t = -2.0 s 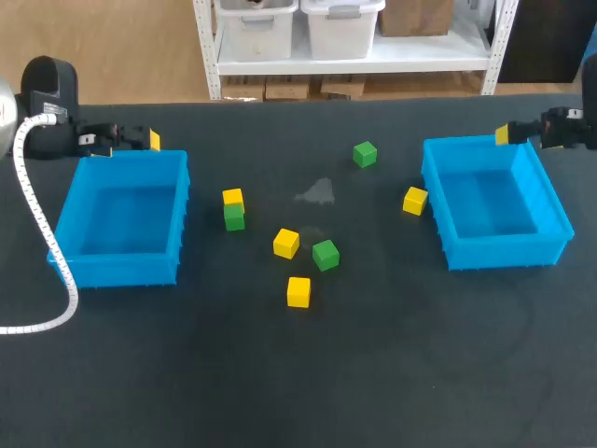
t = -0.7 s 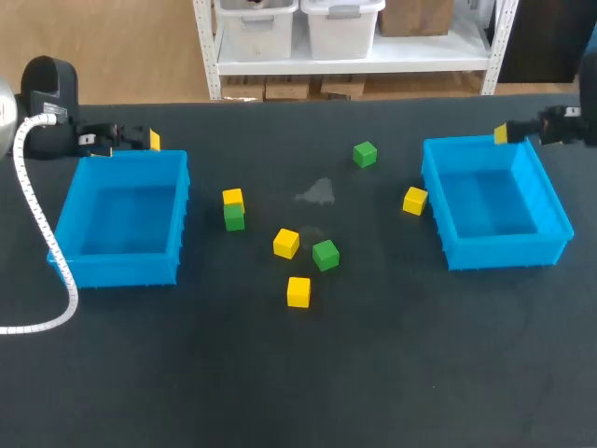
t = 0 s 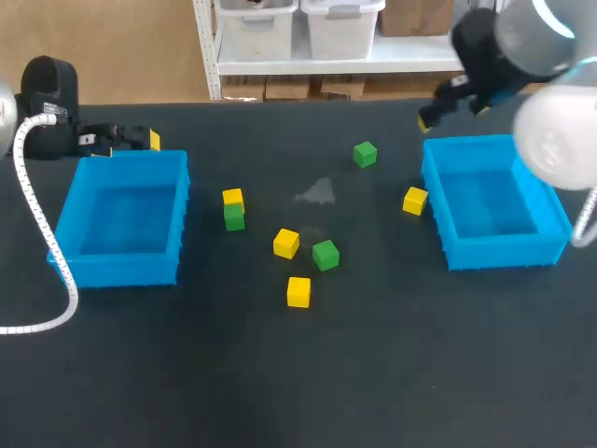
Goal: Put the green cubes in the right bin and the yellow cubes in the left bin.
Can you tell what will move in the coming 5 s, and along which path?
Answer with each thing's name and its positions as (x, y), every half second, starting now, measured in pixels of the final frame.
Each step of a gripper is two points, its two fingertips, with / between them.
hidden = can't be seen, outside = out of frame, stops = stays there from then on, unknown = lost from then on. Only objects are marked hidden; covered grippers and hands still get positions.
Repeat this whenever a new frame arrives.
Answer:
green cube: (365, 154) (365, 154) (365, 154) (365, 154) (368, 154) (384, 139) (418, 108) (477, 125) (509, 185) (504, 216) (504, 216)
robot's right gripper: (425, 127)/(472, 110) (372, 142)/(414, 116) (357, 147)/(396, 124) (352, 162)/(389, 141) (355, 166)/(387, 149) (373, 150)/(386, 143) (407, 106)/(423, 99) (469, 130)/(487, 124) (500, 190)/(519, 185) (457, 171)/(503, 146) (386, 195)/(413, 154)

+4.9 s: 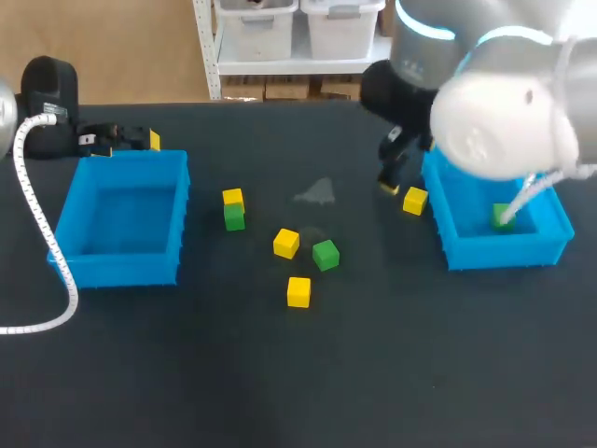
green cube: (326, 255) (326, 255) (326, 255) (326, 255) (326, 254) (326, 249) (343, 225) (388, 172) (428, 148) (462, 165) (491, 180)
robot's right gripper: (394, 188)/(426, 149) (373, 217)/(380, 170) (355, 240)/(337, 195) (340, 254)/(323, 215) (339, 265)/(325, 225) (335, 264)/(327, 235) (341, 239)/(339, 222) (379, 183)/(383, 167) (452, 149)/(465, 137) (479, 167)/(493, 156) (439, 147)/(474, 113)

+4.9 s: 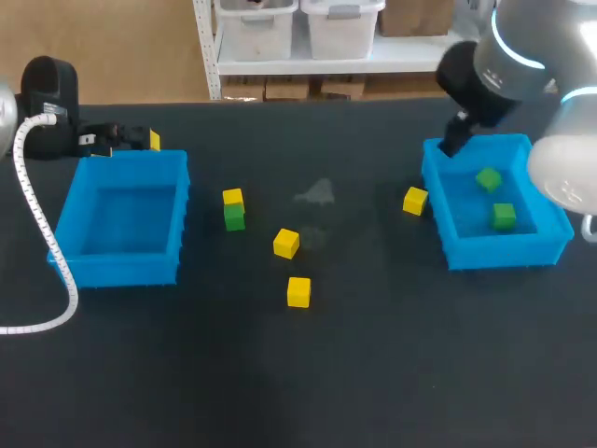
green cube: (234, 217) (234, 217) (234, 217) (234, 217) (234, 217) (234, 217) (235, 218) (237, 218) (239, 218) (284, 185) (339, 144)
robot's right gripper: (451, 152)/(482, 123) (383, 151)/(420, 115) (307, 164)/(350, 139) (269, 164)/(316, 150) (255, 178)/(302, 168) (233, 198)/(280, 188) (223, 209)/(270, 199) (218, 219)/(265, 208) (229, 222)/(246, 217) (256, 198)/(273, 193) (327, 150)/(345, 145)

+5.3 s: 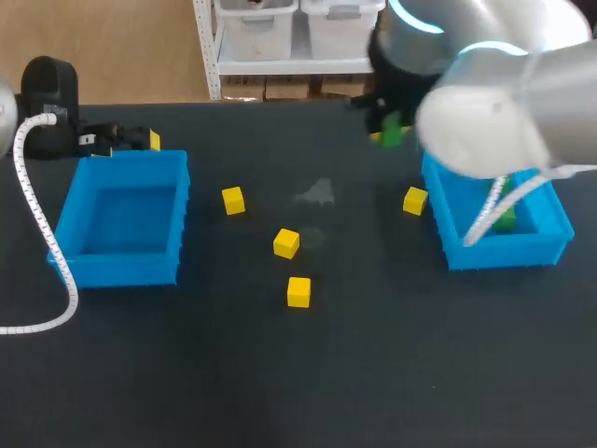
green cube: (392, 131) (473, 133) (499, 147) (476, 199) (477, 209) stops
robot's left gripper: (109, 151)/(154, 146) (109, 151)/(154, 146) (109, 151)/(154, 146) (109, 151)/(154, 146) (109, 151)/(154, 146) (109, 151)/(154, 146) (155, 155)/(193, 176) (208, 162)/(236, 196) (238, 183)/(257, 223) (261, 204)/(261, 252) (272, 214)/(263, 261)
robot's right gripper: (380, 136)/(399, 132) (460, 138)/(480, 139) (486, 148)/(505, 151) (471, 147)/(512, 153) (464, 146)/(518, 154) stops

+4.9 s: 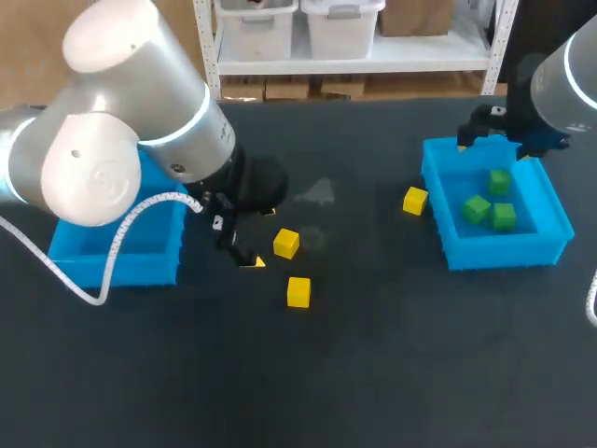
yellow cube: (286, 244) (286, 244) (286, 244) (286, 244) (253, 207) (212, 161) (180, 163) (155, 196) (140, 216) stops
robot's left gripper: (269, 214)/(259, 262) (287, 221)/(276, 266) (287, 227)/(275, 271) (289, 232)/(282, 264) (282, 220)/(283, 235) (233, 158)/(242, 172) (135, 144)/(150, 153) (101, 171)/(130, 181) (130, 144)/(167, 177) (190, 148)/(211, 189) (217, 165)/(234, 203)

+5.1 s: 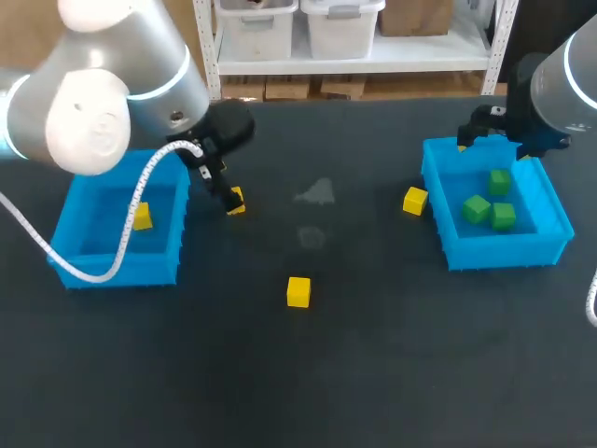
yellow cube: (233, 201) (233, 201) (232, 197) (223, 173) (159, 151) (106, 200) (92, 237) stops
robot's left gripper: (219, 170)/(236, 208) (221, 182)/(238, 219) (233, 192)/(244, 216) (226, 171)/(235, 183) (161, 136)/(175, 144) (100, 163)/(121, 173) (134, 144)/(167, 178) (209, 179)/(221, 221) (244, 215)/(252, 259) (275, 247)/(286, 292) (293, 265)/(301, 311)

